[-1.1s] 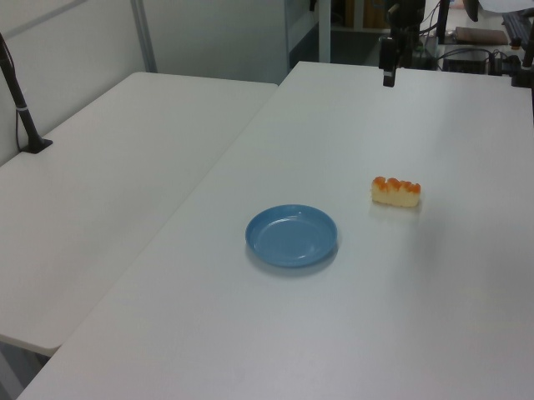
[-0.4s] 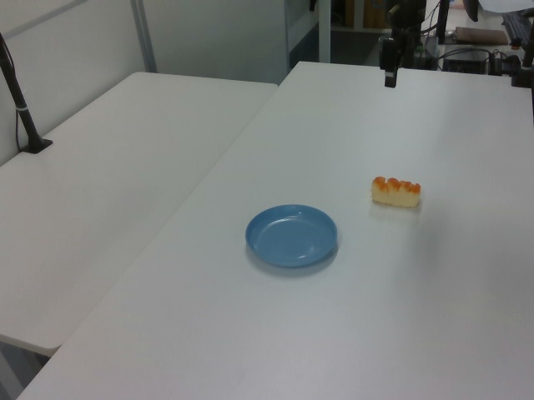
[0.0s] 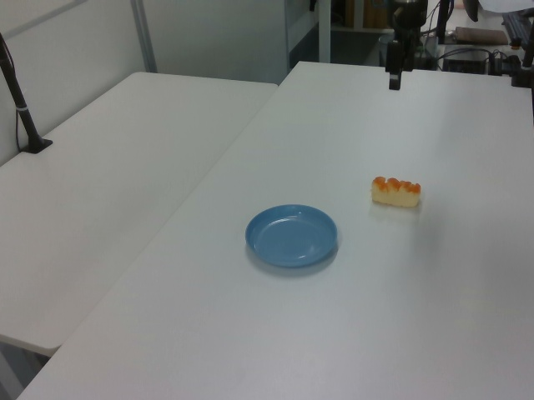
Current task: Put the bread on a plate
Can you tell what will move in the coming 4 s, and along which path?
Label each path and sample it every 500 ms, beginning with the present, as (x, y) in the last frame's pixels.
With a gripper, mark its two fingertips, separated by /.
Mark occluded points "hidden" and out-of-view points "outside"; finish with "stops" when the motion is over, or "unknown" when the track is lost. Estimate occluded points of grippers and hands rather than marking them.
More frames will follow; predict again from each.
bread loaf with orange top: (395, 193) (395, 193) (395, 194) (389, 190) (349, 168) (311, 206) (294, 224) stops
gripper: (407, 71)/(394, 89) (404, 133)/(395, 153) (397, 183)/(391, 205) (391, 190)/(388, 202) (353, 163)/(346, 175) (314, 200)/(303, 213) (302, 215)/(283, 233) (296, 188)/(272, 208) (352, 106)/(336, 126)

